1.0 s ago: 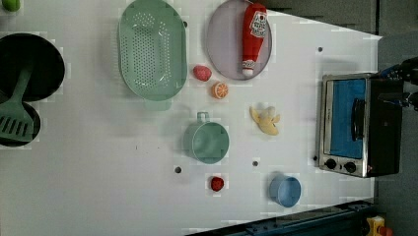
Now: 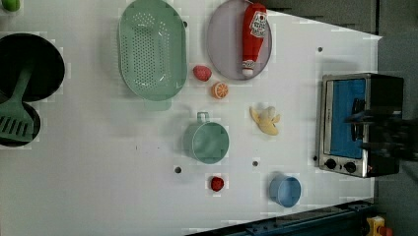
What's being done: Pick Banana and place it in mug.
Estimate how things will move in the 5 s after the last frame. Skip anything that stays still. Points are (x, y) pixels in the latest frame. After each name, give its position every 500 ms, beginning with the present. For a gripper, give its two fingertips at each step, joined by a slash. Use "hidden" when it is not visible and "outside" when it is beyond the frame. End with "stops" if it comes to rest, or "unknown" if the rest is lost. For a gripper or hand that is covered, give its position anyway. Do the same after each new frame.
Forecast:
peeled toy banana: (265, 121) (265, 121) (265, 121) (266, 122) (270, 121) (272, 120) (311, 121) (327, 124) (325, 130) (262, 154) (222, 140)
black robot gripper: (345, 120)/(361, 146) (287, 142)/(307, 160) (288, 121)/(306, 131) (261, 129)/(280, 135) (262, 127)/(274, 131) (265, 128)/(274, 130) (302, 130)/(310, 132) (317, 134)/(324, 136) (313, 141)/(321, 143) (251, 164)/(260, 167) (213, 149)/(222, 154)

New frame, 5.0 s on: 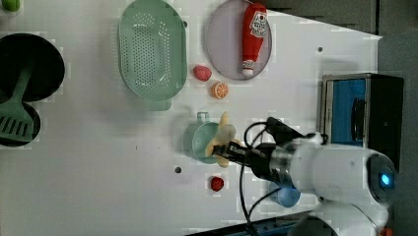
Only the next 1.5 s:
peeled toy banana: (223, 140) (212, 144) (207, 147) (207, 147)
black robot gripper: (212, 150)/(221, 153) (216, 143)/(234, 157) (235, 132)/(258, 152) (304, 115)/(325, 141)

